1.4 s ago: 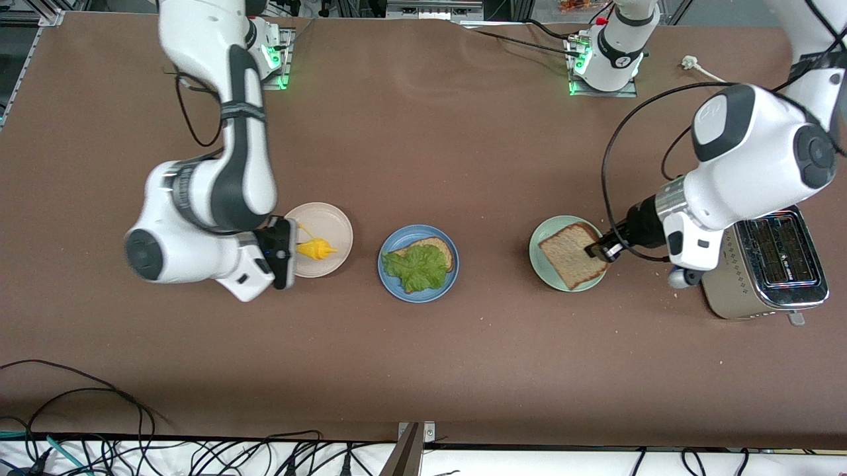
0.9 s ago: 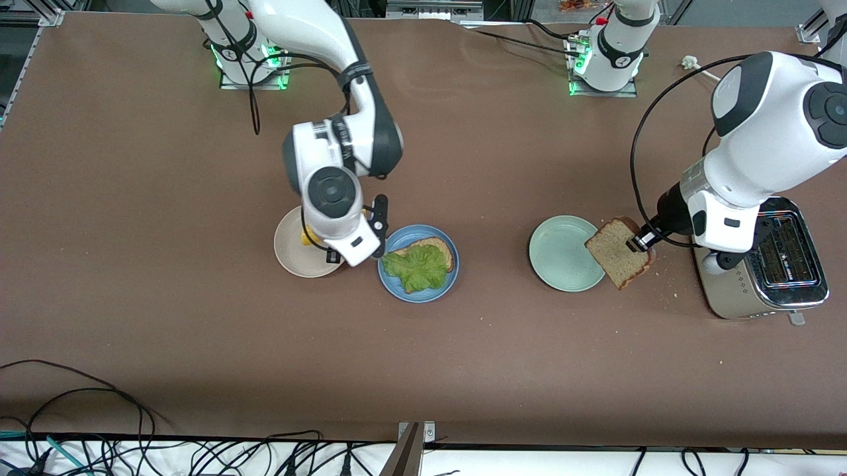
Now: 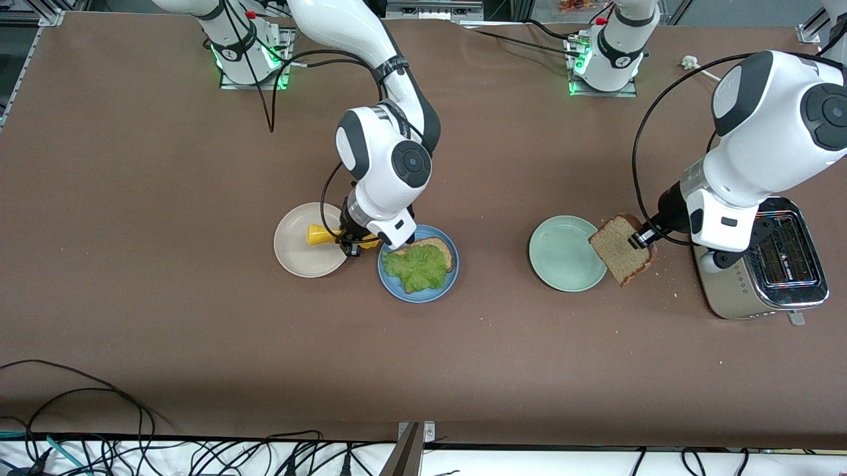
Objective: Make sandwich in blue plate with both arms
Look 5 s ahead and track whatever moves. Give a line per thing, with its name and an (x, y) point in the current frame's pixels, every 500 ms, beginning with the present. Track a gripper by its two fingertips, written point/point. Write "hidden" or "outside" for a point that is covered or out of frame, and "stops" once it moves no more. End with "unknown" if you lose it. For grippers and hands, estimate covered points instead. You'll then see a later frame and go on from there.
yellow mustard bottle: (331, 235) (294, 237) (248, 238) (184, 239) (208, 237) (220, 235) (231, 232) (241, 230) stops
plain bread slice: (622, 249) (593, 242) (497, 234) (429, 253) (414, 255) (412, 257) (410, 259) (409, 260) (407, 259) (409, 261) (413, 263)
robot's left gripper: (631, 240)/(634, 237) (601, 230)/(604, 228) (500, 222)/(503, 220) (439, 246)/(442, 244) (423, 247)/(425, 245) (421, 243)/(423, 241) (418, 250)/(420, 249) (417, 253)/(419, 252) (413, 251)/(416, 249) (417, 253)/(419, 251) (419, 258)/(425, 253)
robot's right gripper: (340, 240)/(340, 238) (312, 240)/(313, 238) (242, 241)/(242, 238) (197, 245)/(197, 242) (219, 241)/(219, 238) (235, 235)/(235, 233) (248, 231)/(248, 229) (253, 233)/(253, 231) (253, 242)/(254, 228) (227, 257)/(230, 224) (210, 256)/(212, 221)

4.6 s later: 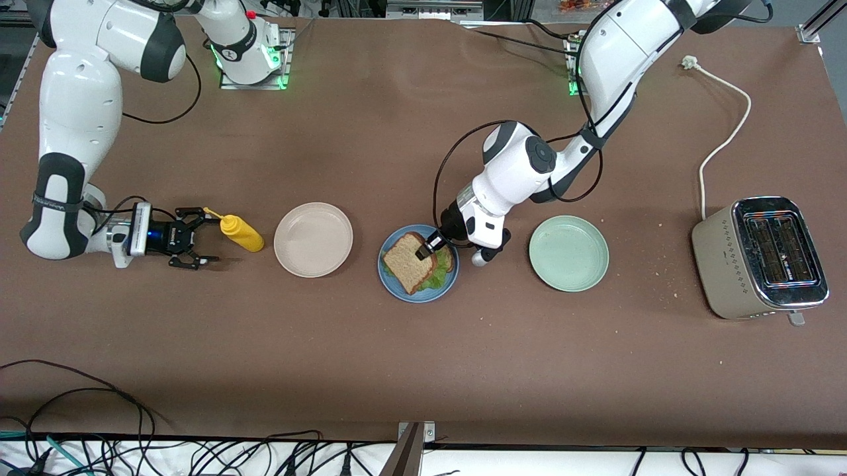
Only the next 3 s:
robot's left gripper: (418, 254)/(420, 252) (419, 259)/(428, 253) (424, 253)/(445, 242) (430, 248)/(457, 237) (480, 240)/(513, 223) (592, 225)/(632, 204) (661, 211)/(708, 194)
robot's right gripper: (221, 257)/(224, 223) (203, 256)/(206, 221) (157, 258)/(165, 225) (130, 245)/(151, 218) (99, 218)/(137, 199) (100, 192)/(146, 194) (51, 160)/(100, 168)

